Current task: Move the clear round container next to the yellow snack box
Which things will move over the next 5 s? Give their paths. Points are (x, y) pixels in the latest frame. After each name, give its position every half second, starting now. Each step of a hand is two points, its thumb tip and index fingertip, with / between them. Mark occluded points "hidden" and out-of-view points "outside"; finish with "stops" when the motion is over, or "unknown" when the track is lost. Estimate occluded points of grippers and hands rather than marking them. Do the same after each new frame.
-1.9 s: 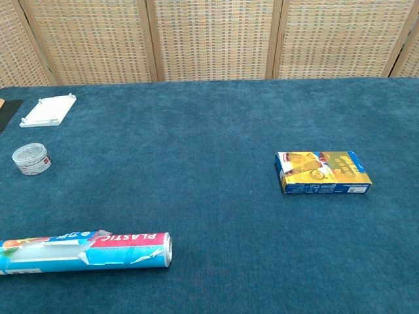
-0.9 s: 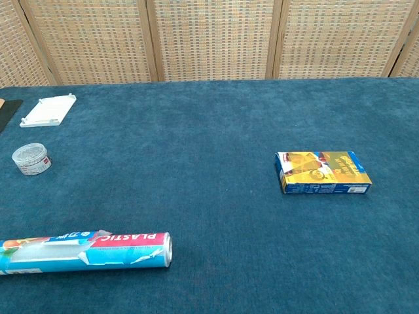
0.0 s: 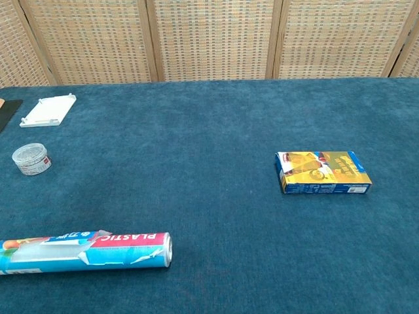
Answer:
clear round plastic container: (32, 159) (32, 159) (32, 159) (32, 159) (31, 161) (31, 158) (55, 138) (131, 128) (182, 144) (195, 160) (196, 163)
left robot hand: outside (0, 136)/(15, 103) (0, 154)/(21, 123) (6, 165)/(30, 135) (17, 167)/(36, 143) (22, 163)/(38, 142) (47, 143)/(63, 122) (123, 133)/(139, 111) (174, 150)/(190, 127) (188, 155)/(210, 118) (106, 113)/(127, 58)

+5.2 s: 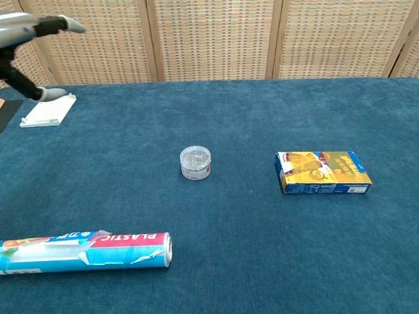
clear round plastic container: (196, 163) (196, 163) (196, 163) (196, 163) (196, 163) (196, 163) (196, 163) (196, 163) (196, 164) (198, 160) (202, 131)
right robot hand: outside outside outside (266, 143)/(239, 95) (214, 161)/(194, 118) (202, 168)/(186, 133) (198, 173)/(182, 140) (198, 178)/(182, 145) (198, 174)/(182, 140) (198, 169)/(187, 144) (204, 141)/(189, 114)

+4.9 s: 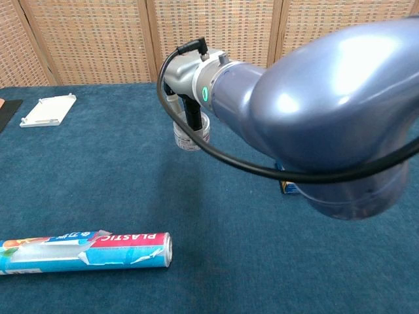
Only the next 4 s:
clear round plastic container: (192, 131) (244, 137) (291, 157) (311, 181) (324, 199) (330, 209) stops
right robot hand: (192, 140)/(179, 114) (248, 147)/(232, 119) (297, 169)/(279, 138) (318, 194)/(299, 162) (332, 212)/(313, 179) (337, 218)/(312, 171) (339, 200)/(311, 142) (370, 173)/(343, 110) (418, 150)/(402, 90)

